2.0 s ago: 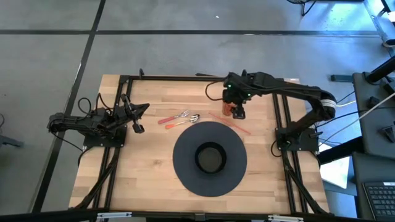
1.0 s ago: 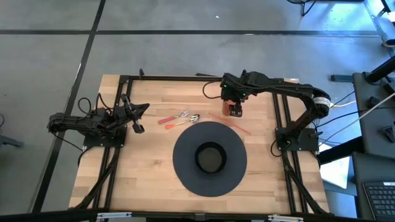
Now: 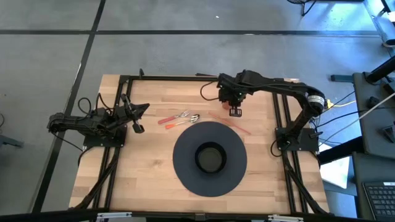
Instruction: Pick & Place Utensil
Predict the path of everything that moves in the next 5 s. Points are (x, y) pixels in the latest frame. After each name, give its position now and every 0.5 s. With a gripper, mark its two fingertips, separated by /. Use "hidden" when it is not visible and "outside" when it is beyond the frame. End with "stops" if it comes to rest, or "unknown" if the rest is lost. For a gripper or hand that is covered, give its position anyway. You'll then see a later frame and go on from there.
translucent red cup: (228, 102) (230, 98) (229, 112) (230, 124) (231, 129) stops
robot's right gripper: (231, 103)/(231, 102) (234, 102)/(234, 101) (233, 116)/(233, 116) (238, 130)/(238, 130) (235, 135)/(234, 135) (231, 136)/(231, 135) (230, 136)/(230, 136) (231, 138)/(231, 136) (232, 139)/(230, 134) (230, 134)/(229, 129) (247, 107)/(247, 100)

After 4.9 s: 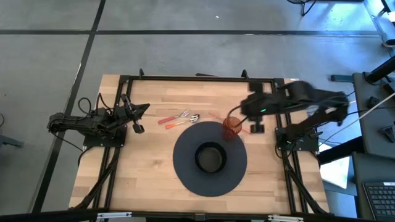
robot's right gripper: (241, 113)/(241, 107) (249, 104)/(251, 99) (244, 108)/(244, 108) (243, 119)/(244, 117) (240, 121)/(244, 114) (242, 121)/(247, 116) (246, 125)/(250, 120) (244, 128)/(248, 123) (243, 132)/(247, 126) (242, 129)/(246, 123) (236, 120)/(240, 115)

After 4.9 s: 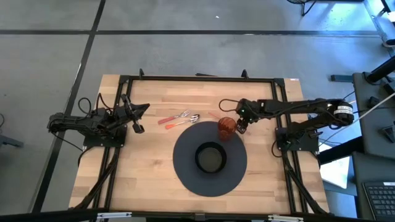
pink straw: (230, 123) (230, 123) (230, 123) (230, 123) (230, 123) (230, 123) (230, 123) (231, 118) (229, 110) (226, 99) (229, 93)
robot's right gripper: (236, 122)/(240, 117) (238, 111)/(242, 106) (226, 104)/(229, 99) (212, 109)/(215, 103) (210, 113)/(212, 106) (209, 115)/(210, 108) (211, 116)/(212, 109) (210, 112)/(211, 111) (206, 105)/(206, 105) (203, 93)/(203, 93) (204, 80)/(204, 80)

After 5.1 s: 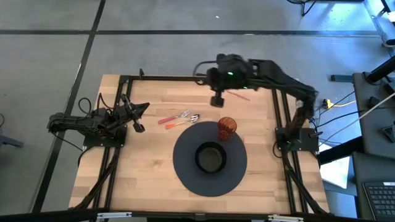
pink straw: (230, 93) (234, 104) (238, 114) (238, 117) (232, 115) (226, 121) (223, 124) stops
robot's right gripper: (206, 81)/(206, 81) (211, 108)/(211, 108) (245, 104)/(245, 104) (250, 104)/(250, 104) (238, 100)/(238, 100) (224, 106)/(224, 106) (219, 110)/(219, 109) (216, 112)/(216, 112) (215, 113)/(216, 112) (215, 114)/(216, 109) (232, 109)/(232, 103)

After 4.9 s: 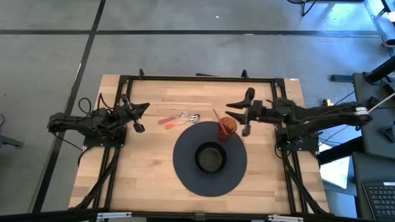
robot's left gripper: (150, 104)/(150, 104) (150, 104)/(150, 104) (150, 104)/(150, 104) (150, 104)/(150, 104) (150, 104)/(150, 104) (150, 104)/(150, 104) (150, 104)/(150, 104) (150, 103)/(150, 104) (150, 98)/(150, 98) (164, 92)/(164, 92) (173, 107)/(173, 107)
robot's right gripper: (226, 110)/(227, 104) (260, 107)/(260, 106) (264, 116)/(264, 116) (254, 124)/(254, 124) (248, 122)/(248, 122) (248, 122)/(248, 122) (248, 123)/(248, 122) (246, 125)/(246, 124) stops

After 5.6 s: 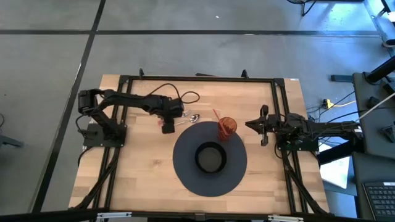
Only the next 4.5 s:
robot's left gripper: (172, 115)/(173, 121) (174, 111)/(175, 117) (175, 114)/(176, 119) (175, 115)/(176, 120) (176, 115)/(176, 116) (175, 110)/(175, 110) (180, 111)/(180, 112) (173, 112)/(174, 117) (178, 110)/(179, 116) (178, 112)/(179, 116)

